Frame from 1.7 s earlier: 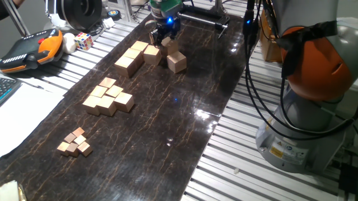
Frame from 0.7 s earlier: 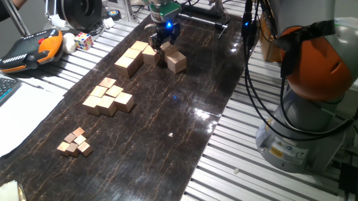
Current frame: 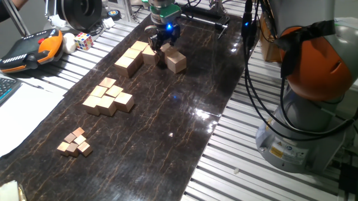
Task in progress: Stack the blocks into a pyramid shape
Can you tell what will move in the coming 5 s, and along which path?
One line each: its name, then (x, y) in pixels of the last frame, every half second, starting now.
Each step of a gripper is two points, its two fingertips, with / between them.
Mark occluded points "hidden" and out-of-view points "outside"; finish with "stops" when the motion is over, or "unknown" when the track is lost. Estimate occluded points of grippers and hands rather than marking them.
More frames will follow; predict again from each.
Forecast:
gripper: (160, 54)/(172, 48) (159, 56)/(171, 49) (158, 56)/(172, 49) (159, 56)/(171, 49) (159, 55)/(172, 48) (159, 55)/(172, 48) (159, 55)/(172, 48) (157, 55)/(173, 47) (154, 51)/(170, 43) (146, 51)/(162, 42) (143, 54)/(156, 43)

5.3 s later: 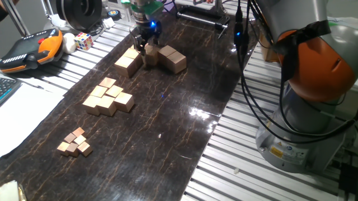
large wooden cube: (150, 55) (151, 55) (154, 53) (157, 52) (158, 51) stops
gripper: (143, 54)/(156, 44) (142, 56)/(154, 46) (146, 54)/(155, 46) (149, 53)/(159, 46) (150, 52)/(160, 44) (151, 51)/(161, 44) (152, 52)/(162, 45) (151, 52)/(163, 44) (149, 48)/(163, 39) (149, 50)/(159, 42) (150, 52)/(159, 46)

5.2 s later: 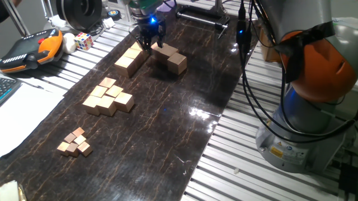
gripper: (151, 53)/(160, 47) (150, 55)/(158, 49) (148, 56)/(156, 50) (145, 58)/(153, 52) (144, 58)/(154, 52) (143, 58)/(155, 50) (153, 59)/(167, 49) (160, 60)/(173, 49) (163, 61)/(176, 50) (166, 62)/(179, 51) (167, 64)/(180, 54)

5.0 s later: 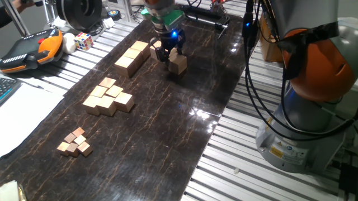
gripper: (167, 64)/(180, 54) (168, 64)/(180, 54) (170, 64)/(180, 55) (171, 61)/(180, 52) (172, 60)/(181, 52) (171, 60)/(181, 51) (166, 59)/(180, 47) (155, 59)/(169, 46) (147, 59)/(158, 46) (144, 60)/(154, 48) (143, 62)/(152, 51)

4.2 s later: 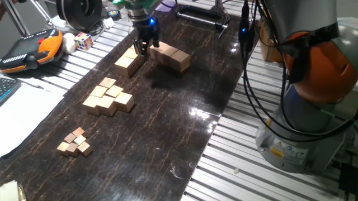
gripper: (146, 59)/(157, 47) (144, 60)/(153, 48) (142, 63)/(152, 52) (142, 64)/(151, 53) (142, 64)/(151, 54) (142, 64)/(151, 54) (133, 60)/(144, 49) (124, 60)/(136, 49) stops

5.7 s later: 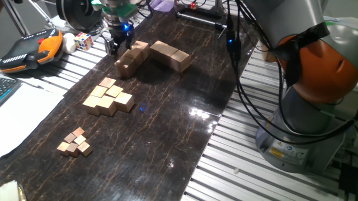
gripper: (115, 58)/(128, 48) (115, 58)/(128, 48) (115, 58)/(127, 48) (115, 58)/(128, 49) (115, 58)/(127, 48) (113, 58)/(126, 48) (111, 58)/(123, 49) (110, 60)/(122, 50) (110, 61)/(122, 51) (110, 63)/(122, 53) (110, 64)/(123, 55)

